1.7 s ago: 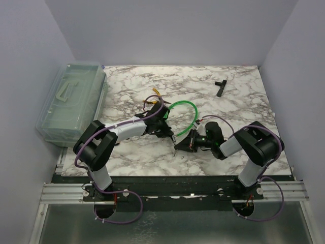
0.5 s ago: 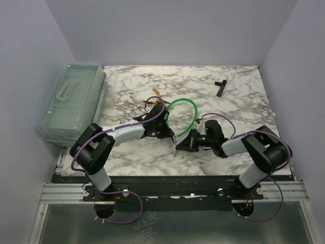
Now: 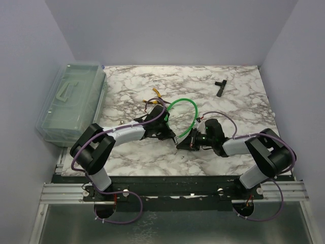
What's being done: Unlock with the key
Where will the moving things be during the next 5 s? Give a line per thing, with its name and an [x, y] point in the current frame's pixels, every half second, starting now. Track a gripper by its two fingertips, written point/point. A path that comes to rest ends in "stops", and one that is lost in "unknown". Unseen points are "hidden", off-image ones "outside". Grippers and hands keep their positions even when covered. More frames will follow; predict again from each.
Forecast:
green cable lock: [182, 118] [183, 120] [184, 121] [186, 122] [188, 123] [188, 123] [188, 123] [187, 123] [184, 122] [180, 119] [177, 113]
small silver keys: [177, 149] [178, 148] [179, 148] [179, 149] [180, 149] [180, 149] [180, 149] [179, 149] [176, 149] [173, 147] [171, 144]
robot's left gripper: [174, 136]/[175, 136] [174, 136]/[175, 136] [175, 138]/[175, 138] [177, 139]/[178, 139] [178, 139]/[179, 138] [178, 139]/[178, 138] [178, 138]/[178, 138] [177, 138]/[177, 138] [174, 138]/[174, 138] [171, 135]/[172, 134] [168, 130]/[168, 130]
robot's right gripper: [178, 146]/[178, 146] [178, 145]/[178, 146] [178, 143]/[182, 146] [182, 143]/[188, 144] [180, 140]/[189, 139] [179, 146]/[187, 144] [179, 145]/[183, 145] [179, 146]/[181, 146] [176, 147]/[176, 147] [174, 143]/[174, 143] [171, 139]/[171, 139]

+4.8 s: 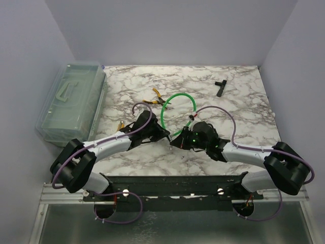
green cable lock: [178, 115] [175, 108] [173, 101] [171, 93] [170, 88] [174, 93] [175, 101] [176, 105] [177, 107] [179, 110] [179, 110]
small silver keys: [171, 146] [170, 141] [168, 136] [166, 131] [164, 128] [167, 133] [167, 138] [167, 139] stops
robot's left gripper: [168, 133]/[169, 133] [166, 125]/[166, 125] [164, 121]/[165, 121] [163, 114]/[163, 114] [161, 109]/[161, 109] [163, 112]/[163, 112] [162, 121]/[162, 121] [163, 124]/[163, 123] [163, 124]/[164, 123] [162, 125]/[166, 121] [159, 127]/[165, 121]
robot's right gripper: [171, 142]/[172, 142] [169, 135]/[169, 135] [167, 132]/[167, 132] [165, 127]/[165, 127] [162, 124]/[162, 124] [165, 126]/[164, 128] [175, 131]/[176, 129] [179, 127]/[185, 126] [176, 119]/[181, 119] [176, 117]/[177, 117] [176, 117]/[177, 117]

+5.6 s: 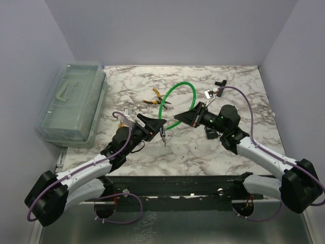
green cable lock: [177, 110] [176, 110] [175, 109] [175, 110] [177, 111] [171, 112] [166, 112] [162, 110] [160, 98] [158, 94] [155, 94]
small silver keys: [165, 142] [165, 145] [165, 145] [163, 147] [166, 149] [160, 147] [154, 145] [148, 140] [146, 124] [145, 118] [143, 118]
robot's left gripper: [161, 127]/[165, 120] [163, 121]/[163, 121] [162, 121]/[163, 120] [161, 123]/[161, 122] [165, 126]/[166, 125] [151, 124]/[152, 123] [141, 128]/[142, 128] [140, 121]/[142, 120] [137, 107]/[138, 106] [135, 103]/[136, 102] [132, 103]/[133, 102]
robot's right gripper: [175, 116]/[175, 117] [174, 120]/[175, 120] [175, 120]/[176, 120] [176, 119]/[177, 119] [176, 116]/[177, 116] [182, 119]/[183, 119] [184, 126]/[185, 126] [182, 118]/[183, 118] [181, 103]/[182, 103] [180, 98]/[182, 98] [183, 93]/[187, 94]

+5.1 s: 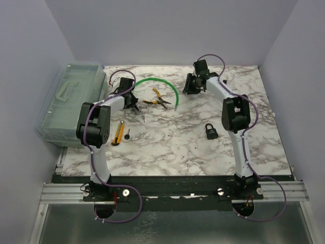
black padlock: [211, 132] [211, 132] [211, 132] [211, 132] [211, 132] [211, 132] [210, 132] [202, 134] [182, 136] [178, 136] [174, 136]
robot's left gripper: [131, 103]/[134, 102] [126, 103]/[138, 94] [125, 106]/[139, 97] [124, 122]/[140, 115] [122, 129]/[139, 125] [121, 128]/[138, 124] [121, 128]/[138, 124] [121, 128]/[138, 124] [126, 130]/[142, 125] [147, 131]/[157, 125] [160, 128]/[166, 125]
robot's right gripper: [183, 93]/[187, 94] [182, 91]/[190, 94] [179, 91]/[192, 94] [179, 102]/[194, 104] [199, 122]/[216, 126] [203, 127]/[220, 132] [206, 131]/[217, 134] [198, 135]/[208, 136] [180, 138]/[190, 135] [170, 134]/[177, 130] [167, 140]/[173, 134]

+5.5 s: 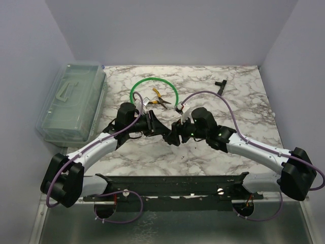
black padlock: [169, 137] [168, 135] [167, 131] [167, 126] [171, 123] [178, 117] [167, 127] [162, 131] [161, 131] [164, 132] [165, 132]
robot's left gripper: [167, 131]/[169, 130] [167, 130]/[169, 130] [167, 123]/[168, 123] [166, 121]/[167, 121] [165, 119]/[168, 121] [142, 113]/[156, 112] [124, 121]/[141, 119] [123, 122]/[140, 120] [122, 122]/[140, 120] [123, 123]/[140, 121] [122, 128]/[139, 125]
robot's right gripper: [166, 139]/[172, 133] [162, 134]/[173, 125] [169, 126]/[176, 119] [169, 134]/[171, 127] [168, 131]/[169, 129] [177, 121]/[181, 122] [166, 129]/[169, 130] [160, 133]/[164, 135] [158, 132]/[165, 136] [159, 130]/[170, 136] [167, 132]/[181, 136]

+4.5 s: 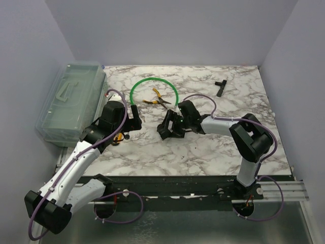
black-headed key: [127, 135] [127, 135] [127, 135] [127, 135] [128, 135] [133, 133] [147, 128] [160, 122] [164, 120] stops
robot's left gripper: [123, 123]/[140, 121] [122, 128]/[139, 125] [121, 135]/[134, 131] [123, 137]/[131, 134] [126, 136]/[129, 134] [132, 134]/[135, 133] [145, 128]/[148, 126] [160, 124]/[162, 121] [164, 122]/[166, 119] [165, 121]/[167, 119] [164, 124]/[168, 117]
robot's right gripper: [159, 130]/[170, 136] [167, 131]/[181, 136] [173, 134]/[188, 138] [174, 135]/[188, 138] [174, 135]/[188, 138] [173, 132]/[185, 134] [171, 129]/[181, 130] [166, 126]/[174, 125] [166, 126]/[172, 125] [166, 123]/[169, 122] [167, 123]/[167, 123]

